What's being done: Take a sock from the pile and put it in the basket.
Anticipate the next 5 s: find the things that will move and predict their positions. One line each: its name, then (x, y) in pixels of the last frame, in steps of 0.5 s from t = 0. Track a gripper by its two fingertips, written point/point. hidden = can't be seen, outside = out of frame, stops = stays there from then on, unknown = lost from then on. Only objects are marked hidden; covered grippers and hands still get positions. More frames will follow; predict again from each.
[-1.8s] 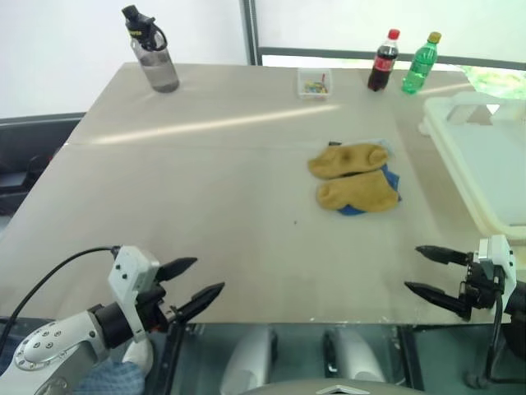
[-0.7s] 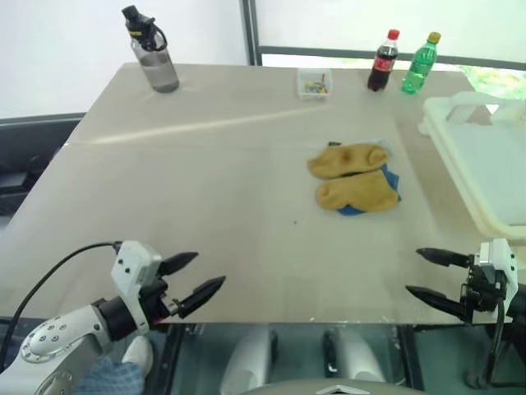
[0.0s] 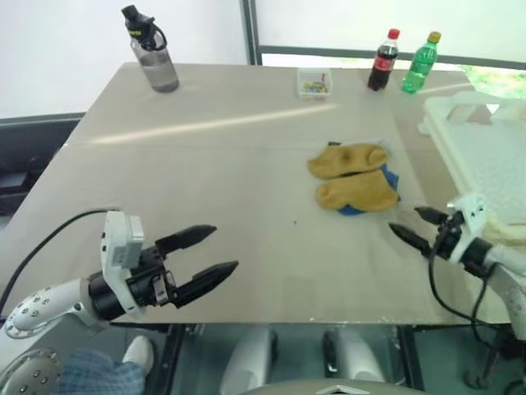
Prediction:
mustard yellow sock: (358, 193) (356, 192) (346, 197) (330, 236) (322, 250) (320, 241) (318, 233) (319, 241) (318, 246) stops
left gripper: (217, 228)/(238, 263) (219, 223)/(239, 260) (219, 226)/(238, 261) (219, 229)/(238, 264) (220, 229)/(239, 264) (222, 228)/(241, 264) (225, 227)/(242, 263) (226, 228)/(243, 263) (226, 227)/(242, 262) (225, 224)/(242, 257) (222, 215)/(240, 248)
right gripper: (414, 208)/(389, 224) (382, 202)/(377, 205) (364, 215)/(362, 217) (358, 252)/(355, 255) (356, 259)/(353, 263) (354, 243)/(352, 246) (353, 227)/(350, 230) (353, 248)/(350, 250) (367, 251)/(359, 253) (394, 229)/(376, 229) (386, 187)/(373, 188)

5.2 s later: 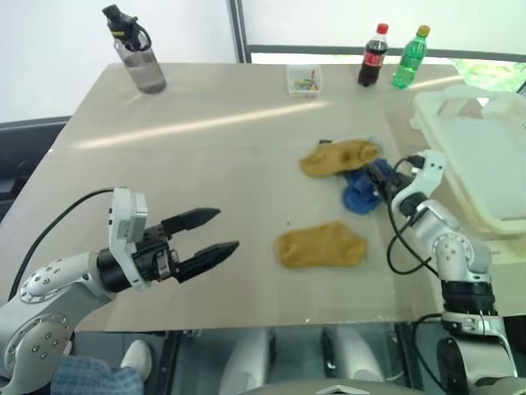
mustard yellow sock: (339, 157) (338, 156) (334, 156) (332, 156) (327, 154) (326, 163) (329, 179) (332, 194) (332, 204) (299, 222) (289, 212)
left gripper: (220, 211)/(239, 243) (219, 211)/(238, 243) (215, 206)/(236, 237) (213, 204)/(233, 235) (212, 205)/(233, 235) (213, 211)/(233, 243) (215, 221)/(233, 254) (217, 230)/(233, 265) stops
right gripper: (374, 165)/(367, 167) (377, 165)/(371, 168) (394, 161)/(369, 160) (362, 151)/(349, 153) (353, 149)/(348, 152) (354, 155)/(351, 158) (357, 166)/(355, 169) (361, 176)/(358, 179) (352, 188)/(349, 191) (300, 208)/(297, 212) (288, 190)/(280, 195)

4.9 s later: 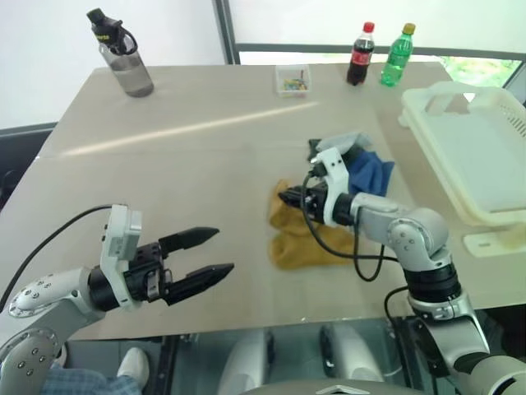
mustard yellow sock: (291, 211) (279, 213) (278, 213) (278, 213) (279, 213) (282, 213) (280, 212) (278, 211) (275, 214) (288, 218) (304, 237)
left gripper: (219, 230)/(234, 265) (220, 225)/(235, 258) (211, 190)/(233, 195) (228, 194)/(248, 198) (237, 199)/(247, 202) (248, 197)/(254, 199) (257, 208)/(260, 210) (256, 208)/(259, 210) (255, 211)/(257, 214) (261, 228)/(264, 230) (275, 243)/(278, 245)
right gripper: (284, 190)/(278, 194) (307, 188)/(288, 199) (325, 221)/(306, 228) (324, 220)/(305, 227) (324, 220)/(306, 226) (325, 220)/(307, 225) (324, 220)/(305, 226) (302, 221)/(294, 225) (306, 222)/(302, 225) (325, 211)/(322, 214) (341, 235)/(339, 237)

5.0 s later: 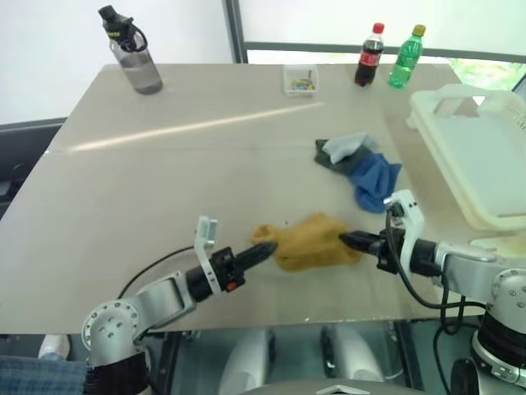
mustard yellow sock: (304, 237) (312, 239) (316, 241) stops
left gripper: (275, 243)/(278, 245) (287, 246)/(290, 248) (293, 246)/(295, 249) (293, 249)/(296, 251) (294, 248)/(297, 250) (295, 247)/(297, 249) (294, 247)/(297, 249) (294, 246)/(297, 249) (293, 246)/(296, 249) (284, 244)/(288, 246) (275, 242)/(279, 244)
right gripper: (341, 235)/(339, 237) (351, 237)/(348, 239) (364, 236)/(357, 239) (381, 232)/(364, 237) (365, 233)/(347, 240) (355, 237)/(337, 245) (349, 237)/(344, 240) (346, 244)/(343, 247) stops

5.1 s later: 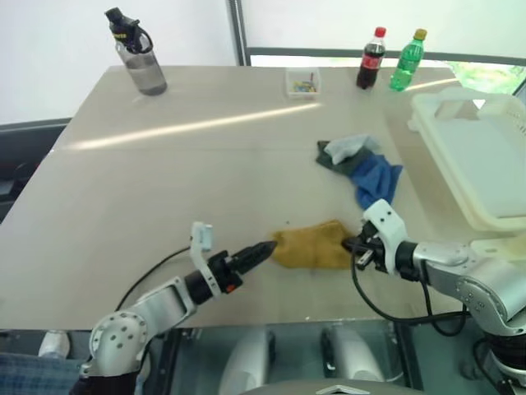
mustard yellow sock: (319, 249) (321, 248) (333, 246) (337, 246) (337, 245) (339, 246) (340, 246) (339, 246) (334, 246) (331, 245) (381, 188)
mustard yellow sock: (317, 244) (320, 243) (331, 239) (336, 239) (338, 239) (340, 241) (340, 242) (339, 242) (334, 242) (331, 242) (381, 185)
left gripper: (273, 241)/(278, 244) (302, 237)/(306, 240) (313, 226)/(316, 229) (329, 227)/(331, 229) (336, 227)/(339, 230) (337, 224)/(340, 226) (335, 220)/(338, 223) (317, 221)/(322, 230) (281, 220)/(289, 245) (250, 216)/(261, 254) (254, 185)/(270, 223)
right gripper: (344, 240)/(341, 244) (344, 240)/(341, 244) (344, 240)/(341, 243) (346, 239)/(342, 243) (351, 235)/(344, 241) (362, 219)/(342, 235) (358, 221)/(335, 240) (346, 231)/(327, 246) (337, 238)/(326, 247) (330, 243)/(325, 247) (377, 186)/(372, 188)

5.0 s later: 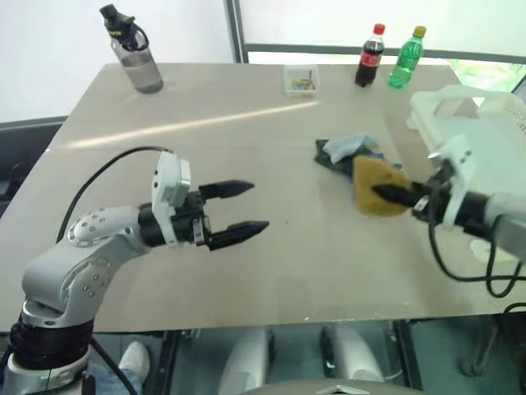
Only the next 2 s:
mustard yellow sock: (381, 188) (481, 134) (482, 155) stops
mustard yellow sock: (381, 185) (482, 131) (481, 151) stops
left gripper: (254, 185)/(270, 223) (268, 146)/(287, 182) (270, 143)/(289, 179) (272, 148)/(290, 184) (246, 198)/(265, 227)
right gripper: (377, 186)/(372, 188) (479, 132)/(475, 136) (485, 138)/(481, 142) (511, 109)/(474, 116) (415, 183)/(394, 205)

